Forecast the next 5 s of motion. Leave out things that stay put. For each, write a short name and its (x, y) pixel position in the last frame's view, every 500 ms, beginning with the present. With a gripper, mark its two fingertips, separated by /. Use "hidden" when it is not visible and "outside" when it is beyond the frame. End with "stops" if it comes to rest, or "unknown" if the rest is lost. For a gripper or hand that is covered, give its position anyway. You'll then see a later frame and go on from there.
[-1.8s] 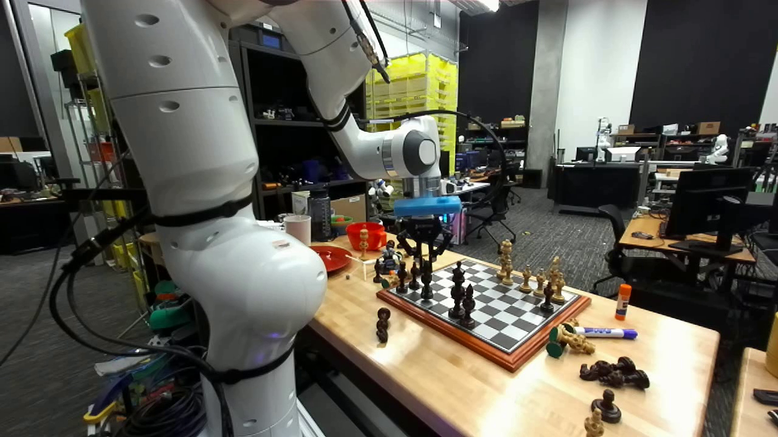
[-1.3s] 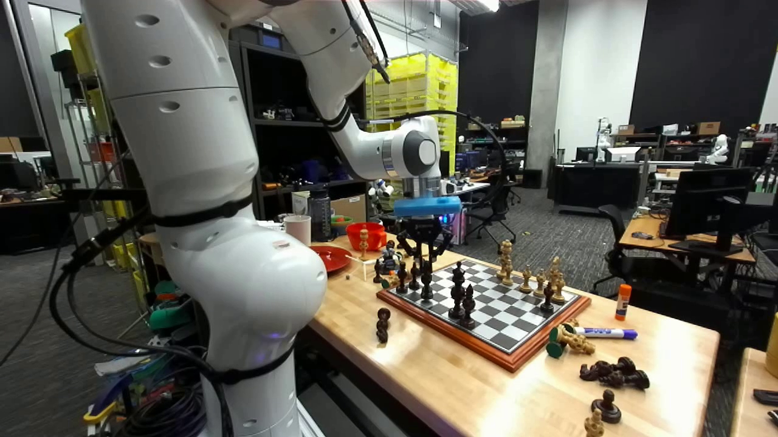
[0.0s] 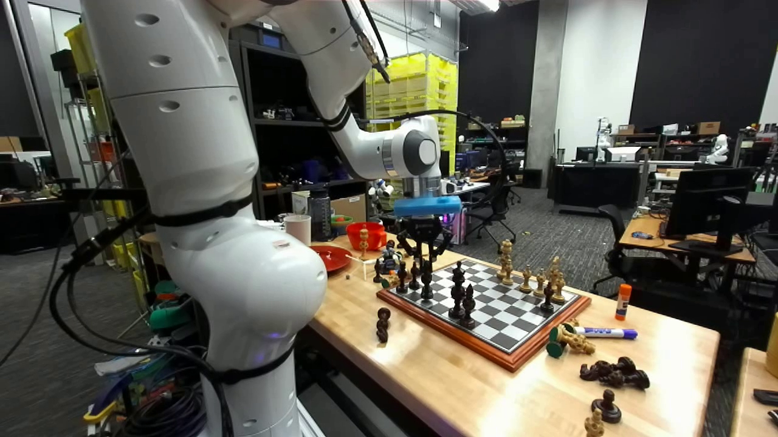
dark chess piece with green felt base: (427, 280) (427, 280) (427, 280) (427, 281) (424, 285) (407, 317) (390, 333) (381, 337) stops
dark brown chess piece: (383, 324) (383, 324) (383, 324) (383, 324) (383, 324) (362, 330) hidden hidden hidden hidden hidden
gripper: (430, 272)/(423, 273) (430, 272)/(423, 273) (430, 272)/(423, 273) (430, 272)/(423, 273) (427, 277)/(420, 277) (387, 312)/(362, 313) (369, 312)/(335, 313) (358, 318)/(332, 318) (358, 316)/(344, 313) (356, 300)/(353, 292) (355, 265)/(359, 259)

